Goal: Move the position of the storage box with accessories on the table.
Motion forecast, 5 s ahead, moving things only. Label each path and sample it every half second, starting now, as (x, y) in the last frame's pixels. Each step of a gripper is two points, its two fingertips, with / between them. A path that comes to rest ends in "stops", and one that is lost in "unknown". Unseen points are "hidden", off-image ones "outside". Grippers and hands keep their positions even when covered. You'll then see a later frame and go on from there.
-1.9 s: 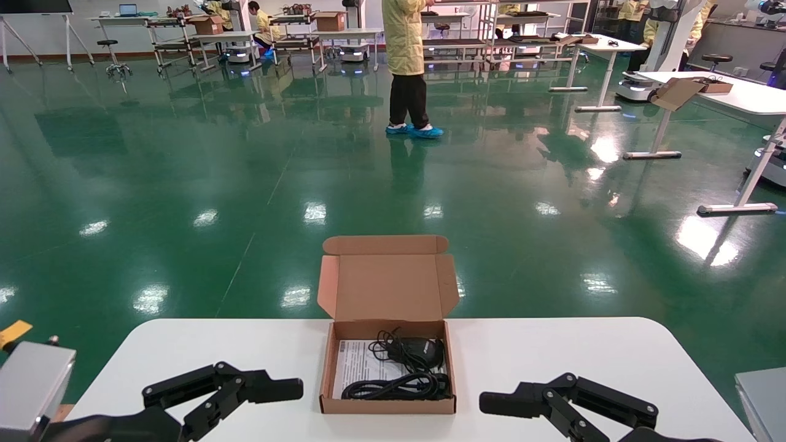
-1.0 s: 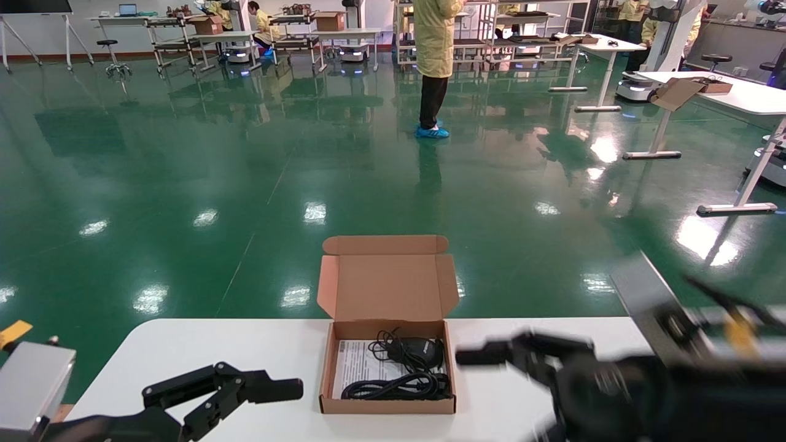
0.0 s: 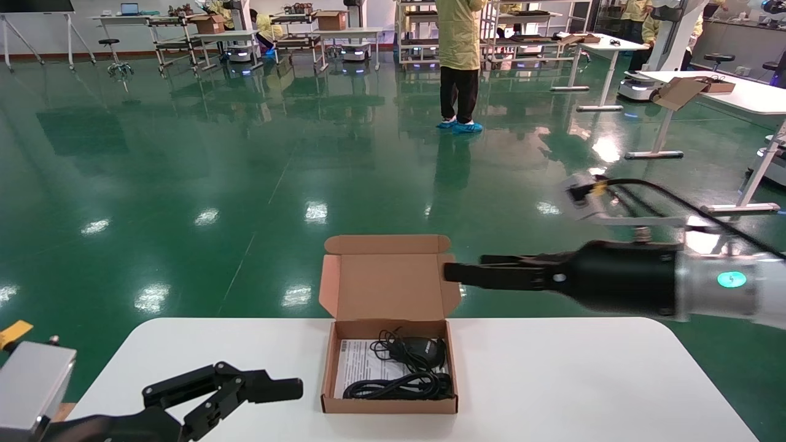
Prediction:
open cardboard box with accessories: (388, 324) (388, 324) (388, 324) (388, 324) (388, 324) (388, 324) (388, 324) (388, 324) (386, 329) (389, 335) (396, 342)
robot's right gripper: (455, 264)/(482, 258) (483, 259)/(515, 267) (474, 301)/(511, 305) (452, 319)/(490, 320) (439, 348)/(477, 347) (448, 367)/(486, 366) (446, 374)/(485, 372) (442, 373)/(480, 369) (451, 377)/(479, 374) (461, 380)/(474, 379) (477, 382)/(480, 382)

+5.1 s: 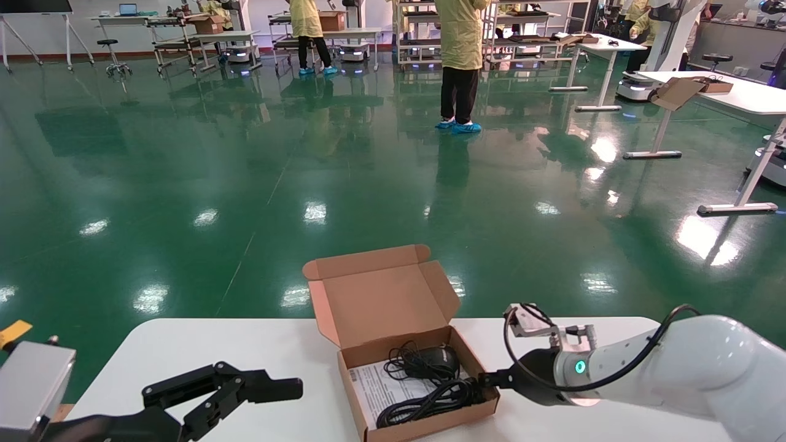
open cardboard box with accessories: (398, 344) (418, 307) (456, 254) (532, 232) (602, 251) (639, 293) (649, 329) (654, 338) (653, 342) (652, 346) (651, 349)
robot's right gripper: (480, 378)/(482, 378) (489, 345)/(491, 345) (527, 296)/(529, 297) (612, 287)/(615, 287) (689, 307)/(692, 307) (736, 351)/(739, 351) (748, 389)/(752, 389) (752, 406)/(755, 406) (751, 416)/(754, 416) (754, 416)/(757, 417) (741, 397)/(749, 399)

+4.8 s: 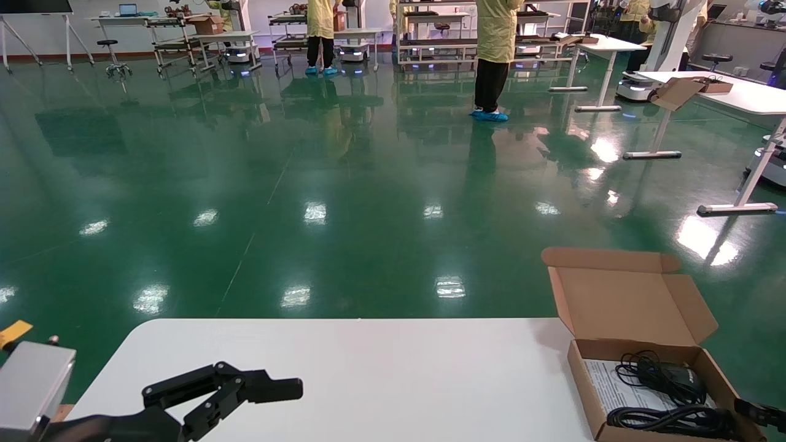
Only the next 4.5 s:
robot's right gripper: (748, 408)/(752, 409) (724, 360)/(741, 364) (691, 284)/(721, 297) (671, 275)/(707, 291) (606, 277)/(637, 281) (553, 303)/(577, 287) (514, 385)/(529, 329) outside/(495, 435) outside outside/(494, 441)

